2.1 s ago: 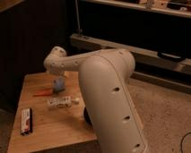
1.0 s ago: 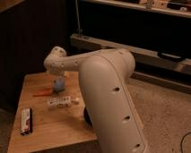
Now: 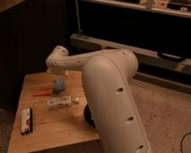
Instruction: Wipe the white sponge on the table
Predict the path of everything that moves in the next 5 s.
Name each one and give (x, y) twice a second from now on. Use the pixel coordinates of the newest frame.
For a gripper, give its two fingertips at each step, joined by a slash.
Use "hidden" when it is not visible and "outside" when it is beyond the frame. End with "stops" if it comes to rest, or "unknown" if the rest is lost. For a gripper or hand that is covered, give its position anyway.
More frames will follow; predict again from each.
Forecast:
robot's right gripper: (48, 72)/(67, 74) (52, 69)/(70, 72) (51, 65)/(70, 68) (53, 60)/(72, 64) (47, 72)/(67, 74) (49, 77)/(68, 77) (52, 78)/(69, 79) (50, 80)/(68, 80) (50, 81)/(67, 81) (48, 83)/(66, 82) (48, 85)/(66, 84)

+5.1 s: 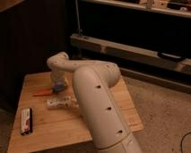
blue-gray sponge: (59, 85) (59, 85) (59, 85) (59, 85) (59, 85) (59, 86) (59, 86) (59, 86) (59, 86) (59, 86) (57, 89)
robot's right gripper: (48, 86)/(66, 85) (50, 86)/(67, 85) (50, 87)/(67, 85) (50, 86)/(67, 85) (52, 87)/(65, 86) (52, 87)/(65, 86) (52, 87)/(65, 86) (52, 88)/(65, 86) (52, 88)/(65, 87) (54, 88)/(63, 87) (53, 91)/(61, 90)

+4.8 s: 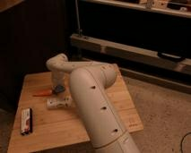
blue-gray sponge: (59, 87) (54, 93) (61, 104) (67, 98) (74, 93) (78, 89) (76, 88) (61, 88) (52, 91) (59, 99) (65, 107)
orange toy carrot: (45, 93) (43, 96) (43, 99) (43, 99) (43, 99) (43, 99) (43, 99) (43, 99) (42, 99) stops
clear plastic bottle: (62, 102) (62, 102) (67, 110) (72, 113) (77, 115) (80, 117) stops
black saucer: hidden hidden (99, 114) (102, 115) (104, 115) (106, 116) (106, 116) hidden (106, 116) stops
robot's right gripper: (54, 88)/(62, 88) (48, 97)/(57, 95) (58, 104)/(67, 102) (72, 103)/(81, 103) (76, 93)/(84, 93) (72, 88)/(80, 89) (70, 89)/(78, 89) (53, 87)/(61, 86) (43, 93)/(51, 91) (50, 102)/(59, 100) (61, 107)/(70, 107)

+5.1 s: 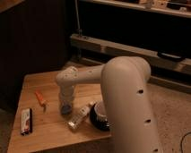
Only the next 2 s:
blue-gray sponge: (66, 108) (74, 102) (78, 95) (76, 89) (72, 84)
robot's right gripper: (62, 107)/(71, 106) (72, 100)/(80, 100) (75, 93)/(83, 94) (73, 91)/(81, 92) (71, 84)/(75, 84)

